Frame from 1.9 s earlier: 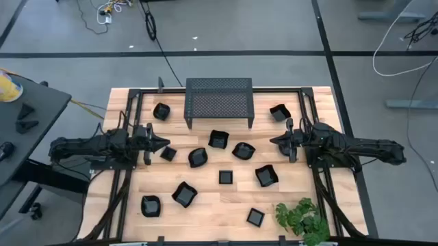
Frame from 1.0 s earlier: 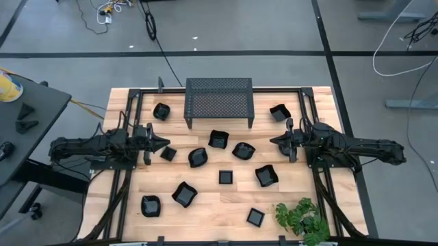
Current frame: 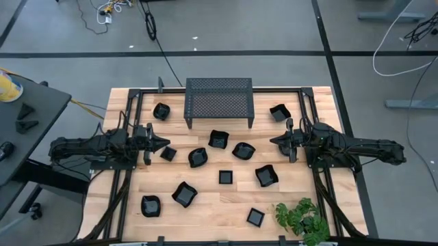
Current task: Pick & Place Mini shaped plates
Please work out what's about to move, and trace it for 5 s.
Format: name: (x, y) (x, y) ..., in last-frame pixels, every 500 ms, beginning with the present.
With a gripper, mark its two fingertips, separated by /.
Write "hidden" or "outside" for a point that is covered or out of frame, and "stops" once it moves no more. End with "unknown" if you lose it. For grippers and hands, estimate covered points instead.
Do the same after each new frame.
robot's left gripper: (171, 142)/(171, 143) (171, 142)/(171, 143) (171, 142)/(171, 143) (171, 142)/(171, 143) (171, 142)/(171, 143) (166, 136)/(166, 137) (138, 124)/(138, 125) (113, 112)/(113, 114) (114, 116)/(113, 118) (108, 115)/(108, 117) (100, 116)/(100, 117)
robot's right gripper: (270, 141)/(270, 141) (271, 138)/(271, 138) (286, 122)/(286, 122) (328, 103)/(328, 103) (324, 94)/(324, 94) (317, 95)/(317, 95) (322, 94)/(322, 94) (322, 100)/(322, 99) (323, 105)/(323, 104) (328, 107)/(328, 106) (337, 110)/(337, 110)

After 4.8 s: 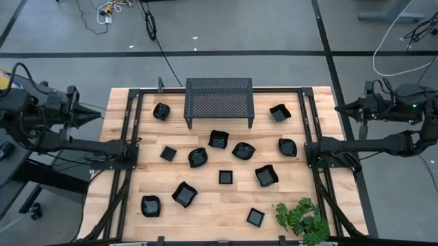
robot's right gripper: (333, 109)/(333, 109) (342, 111)/(342, 110) (342, 113)/(342, 113) (342, 114)/(342, 113) (342, 113)/(342, 113) (342, 113)/(342, 112) (333, 109)/(333, 109) (326, 98)/(326, 98) (320, 93)/(321, 93) (310, 107)/(313, 104) (295, 113)/(300, 109)

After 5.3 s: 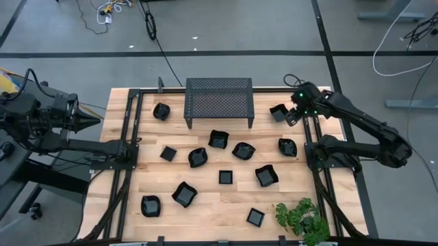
robot's right gripper: (289, 113)/(295, 109) (287, 116)/(293, 112) (277, 114)/(283, 110) (275, 117)/(281, 111) (273, 117)/(279, 112) (277, 115)/(285, 114) (276, 117)/(283, 122) (280, 118)/(285, 123) (282, 117)/(287, 123) (279, 117)/(283, 122) (280, 119)/(281, 121)

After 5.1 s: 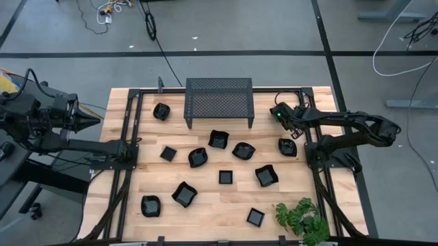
black wavy square dish: (280, 113) (277, 112) (276, 106) (269, 94) (257, 85) (244, 76) (229, 75) (217, 89) (218, 92) stops
robot's right gripper: (280, 120)/(281, 121) (280, 121)/(281, 121) (279, 113)/(279, 113) (276, 97)/(276, 98) (268, 83)/(268, 83) (255, 76)/(255, 76) (236, 81)/(236, 81) (225, 94)/(225, 94) (226, 96)/(226, 96) stops

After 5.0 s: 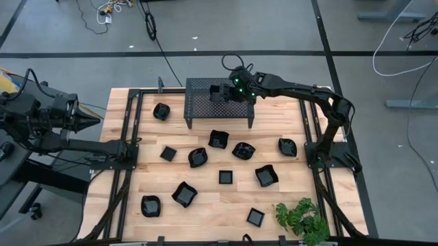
robot's right gripper: (227, 97)/(227, 97) (229, 97)/(229, 97) (229, 97)/(229, 97) (229, 96)/(229, 97) (228, 95)/(228, 95) (228, 97)/(228, 97) (228, 97)/(228, 97) (227, 97)/(228, 97) (227, 96)/(229, 97) (229, 94)/(233, 95) (237, 99)/(240, 98)

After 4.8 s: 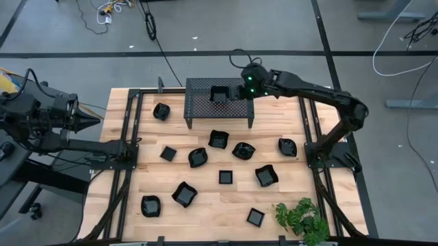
robot's right gripper: (234, 94)/(237, 94) (245, 108)/(248, 107) (259, 123)/(261, 121) (260, 136)/(263, 134) (258, 147)/(261, 147) (253, 155)/(256, 155) (257, 167)/(261, 167) (273, 174)/(277, 172) (273, 173)/(280, 169) (270, 174)/(277, 171) (268, 175)/(274, 172)

